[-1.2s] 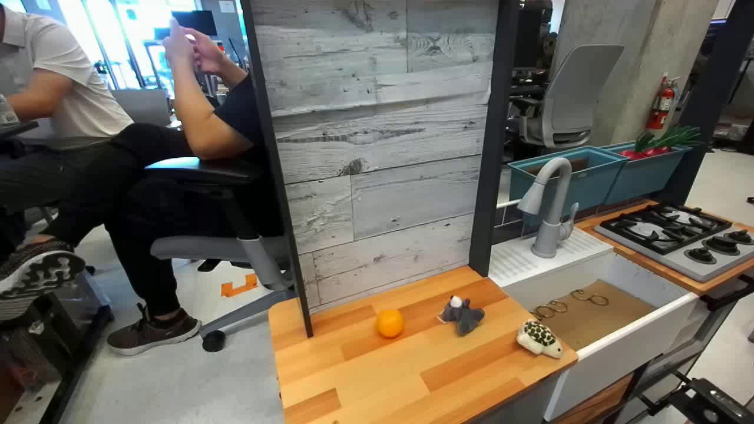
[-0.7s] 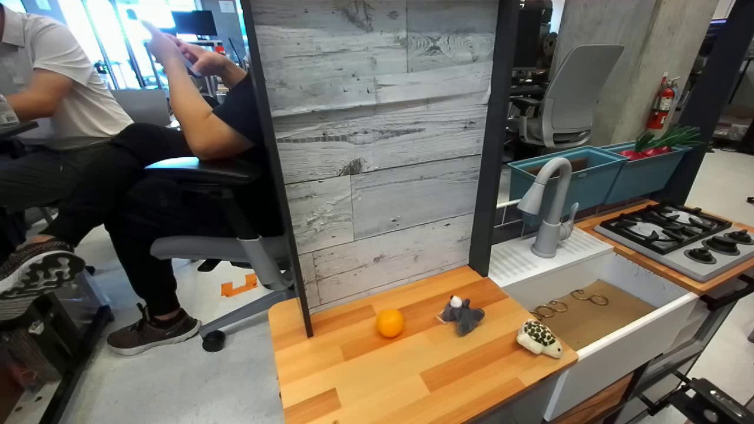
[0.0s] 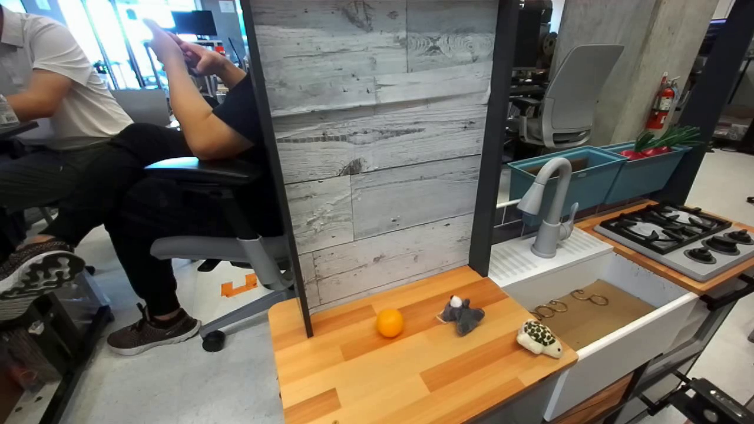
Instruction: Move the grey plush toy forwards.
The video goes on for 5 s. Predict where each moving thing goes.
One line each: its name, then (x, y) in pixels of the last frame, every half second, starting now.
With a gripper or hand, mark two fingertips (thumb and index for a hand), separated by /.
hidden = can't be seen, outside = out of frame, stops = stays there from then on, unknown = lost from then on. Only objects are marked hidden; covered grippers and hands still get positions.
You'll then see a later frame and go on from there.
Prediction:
grey plush toy: (462, 314) (462, 314) (462, 314) (462, 314) (462, 314) (462, 314) (463, 314) (456, 327) (444, 347) (432, 368) (420, 388)
gripper: outside outside (620, 116)/(578, 138) (538, 216)/(500, 245) (496, 263)/(458, 291) (478, 289)/(439, 315) (476, 304)/(440, 328) (460, 315)/(445, 325) (436, 325)/(430, 329) (429, 364)/(422, 370) (409, 382)/(402, 389)

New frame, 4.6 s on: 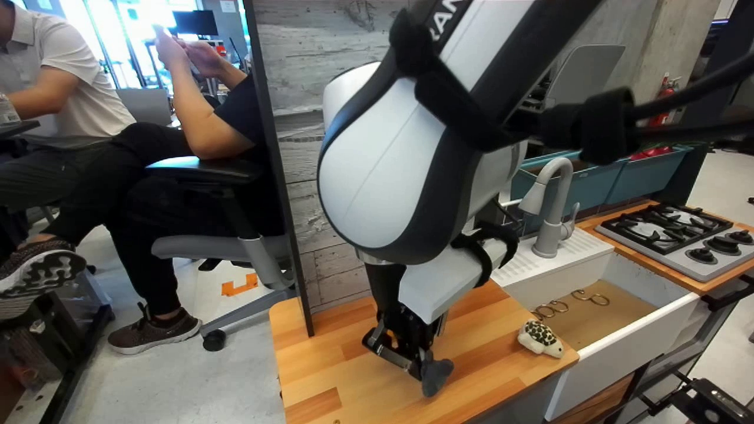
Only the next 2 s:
grey plush toy: (430, 372) (418, 392) (413, 397) stops
human hand on the left: (177, 39)/(155, 25) (177, 39)/(155, 26) (171, 47)/(147, 37) (165, 54)/(139, 47) outside
human hand on the right: (188, 49)/(178, 40) (188, 49)/(178, 40) (190, 46)/(178, 31) (189, 39)/(180, 19) (183, 32)/(184, 13)
gripper: (425, 368)/(419, 375) (407, 387)/(400, 395) (415, 379)/(387, 415) (449, 349)/(411, 403) (455, 267)/(411, 306)

